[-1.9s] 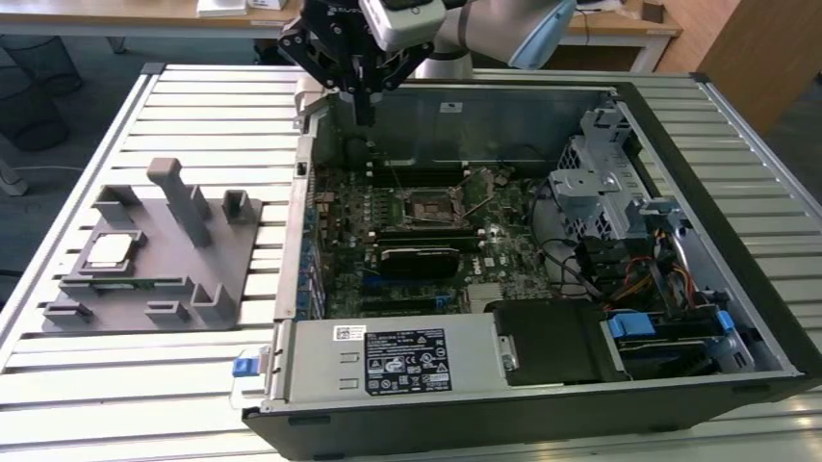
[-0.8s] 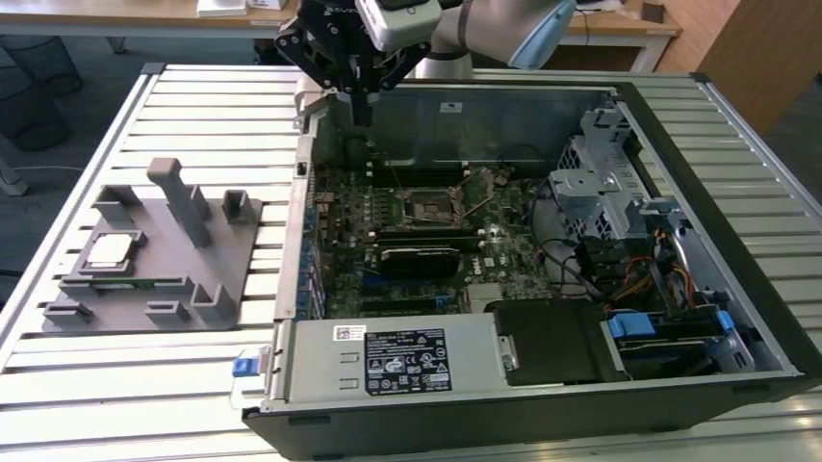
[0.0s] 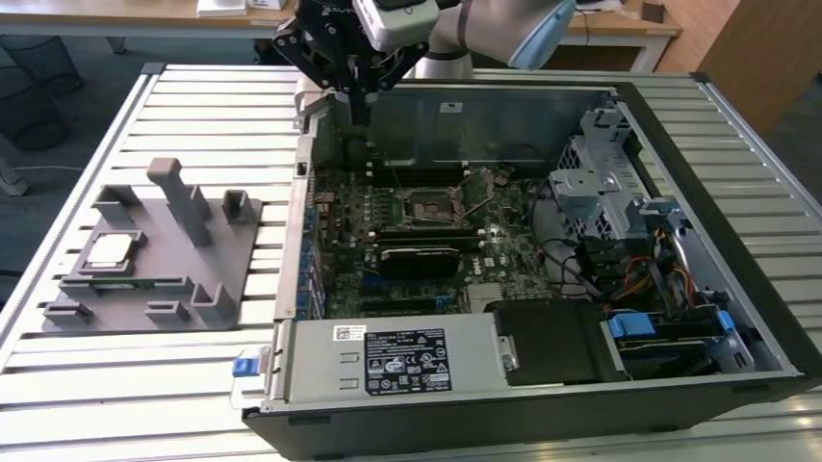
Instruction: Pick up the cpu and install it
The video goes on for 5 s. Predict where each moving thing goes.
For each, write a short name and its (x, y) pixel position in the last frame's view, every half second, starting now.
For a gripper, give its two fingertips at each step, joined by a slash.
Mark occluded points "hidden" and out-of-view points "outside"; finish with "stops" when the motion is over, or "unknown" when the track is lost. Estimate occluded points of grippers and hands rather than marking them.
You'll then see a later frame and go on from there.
gripper: (361, 132)/(360, 132) (360, 132)/(359, 132) (358, 132)/(358, 132) (357, 132)/(356, 132) (356, 132)/(355, 132) (354, 132)/(353, 132) (351, 132)/(350, 132) (343, 132)/(342, 132) (332, 132)/(331, 132) (322, 133)/(321, 133) (316, 133)/(315, 133)

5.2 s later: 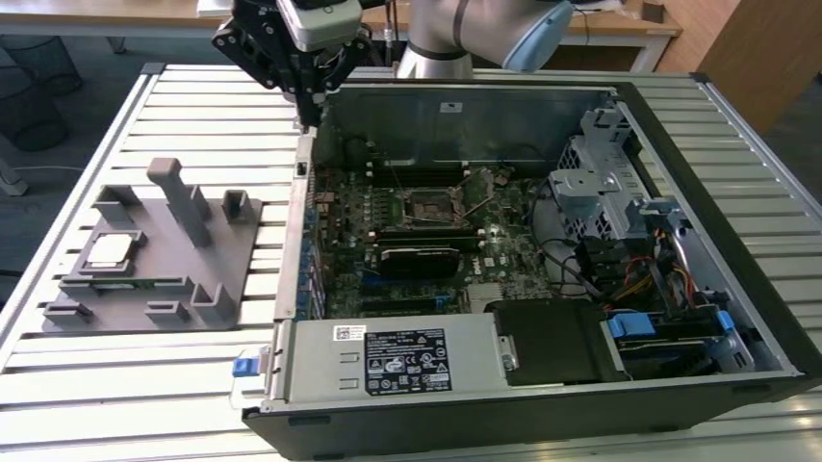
gripper: (314, 133)/(313, 133) (309, 133)/(308, 133) (303, 134)/(303, 134) (297, 134)/(297, 134) (292, 134)/(291, 134) (286, 134)/(286, 134) (281, 134)/(280, 134) (276, 135)/(275, 135) (271, 135)/(270, 135) (265, 135)/(265, 135) (260, 135)/(260, 135)

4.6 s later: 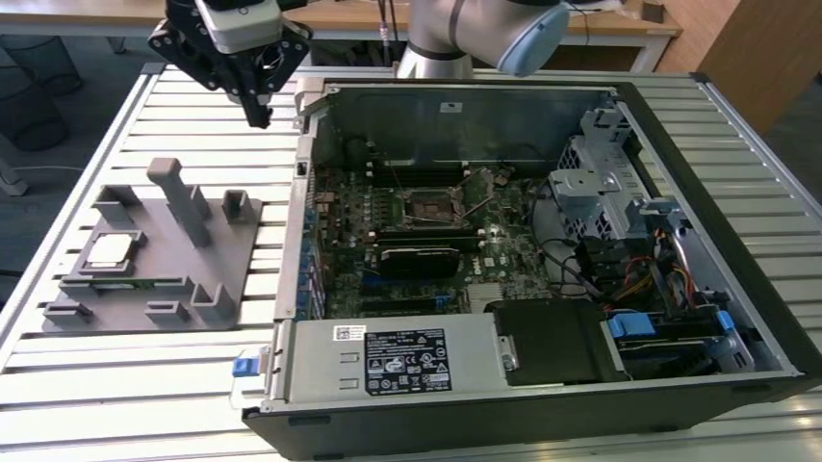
gripper: (264, 135)/(264, 135) (259, 135)/(259, 135) (254, 136)/(254, 136) (249, 136)/(249, 136) (244, 136)/(243, 136) (239, 136)/(238, 136) (234, 137)/(233, 137) (228, 137)/(228, 137) (222, 137)/(221, 137) (216, 137)/(216, 137) (211, 137)/(210, 137)

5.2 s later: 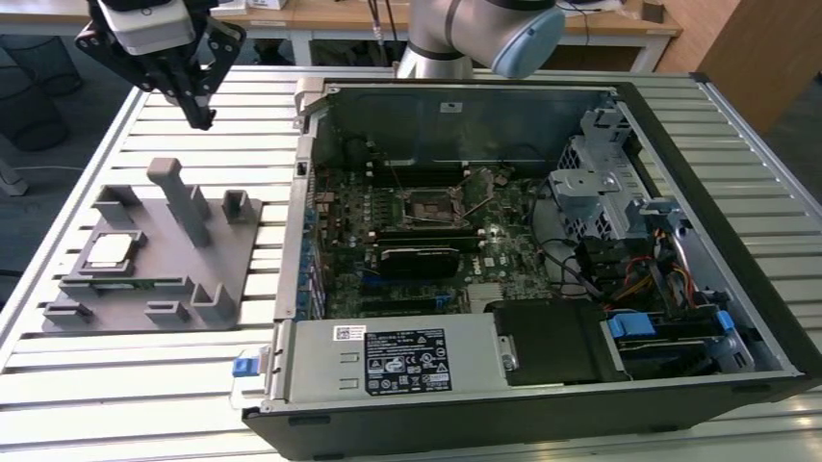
gripper: (209, 138)/(208, 138) (203, 138)/(202, 138) (198, 138)/(197, 138) (192, 138)/(191, 138) (186, 138)/(185, 138) (180, 139)/(180, 139) (175, 139)/(174, 139) (169, 139)/(168, 139) (163, 139)/(163, 139) (157, 140)/(157, 140) (152, 140)/(151, 140)

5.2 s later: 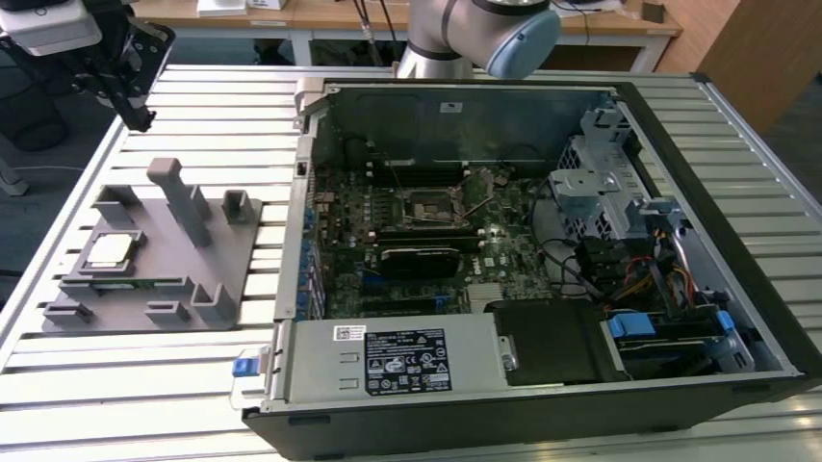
gripper: (149, 140)/(149, 140) (144, 140)/(143, 140) (138, 140)/(138, 140) (133, 140)/(132, 140) (127, 141)/(126, 141) (121, 141)/(120, 141) (112, 141)/(111, 141) (100, 141)/(100, 141) (82, 142)/(81, 142) (60, 143)/(59, 143) (41, 144)/(40, 144)

